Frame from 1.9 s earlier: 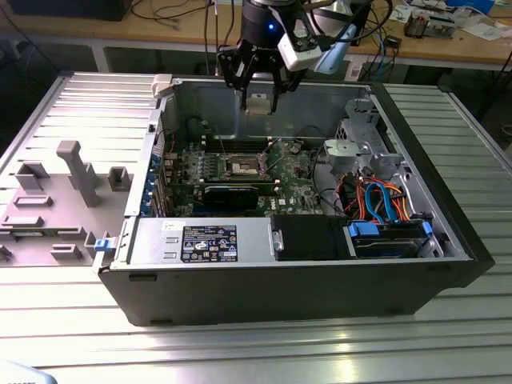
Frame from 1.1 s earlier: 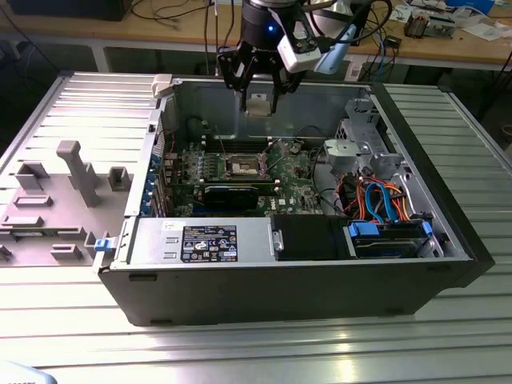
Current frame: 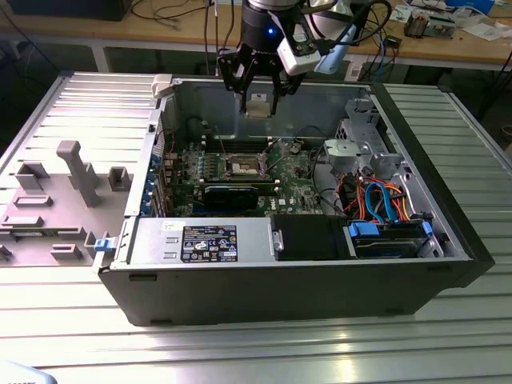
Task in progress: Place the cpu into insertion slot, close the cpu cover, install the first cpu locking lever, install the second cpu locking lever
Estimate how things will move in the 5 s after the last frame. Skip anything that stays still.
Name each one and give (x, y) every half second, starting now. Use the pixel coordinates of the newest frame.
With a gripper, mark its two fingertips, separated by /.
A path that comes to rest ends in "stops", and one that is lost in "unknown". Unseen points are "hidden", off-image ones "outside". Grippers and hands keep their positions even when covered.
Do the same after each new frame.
silver CPU chip: (258, 110) (258, 111) (257, 112) (257, 113) (256, 114) (256, 115) (255, 117) (255, 119) (255, 121) stops
gripper: (271, 121)/(246, 119) (271, 122)/(245, 120) (270, 123)/(245, 121) (269, 124)/(244, 122) (269, 125)/(244, 123) (269, 126)/(244, 125) (269, 128)/(244, 126) (268, 130)/(243, 128) (268, 131)/(243, 130) stops

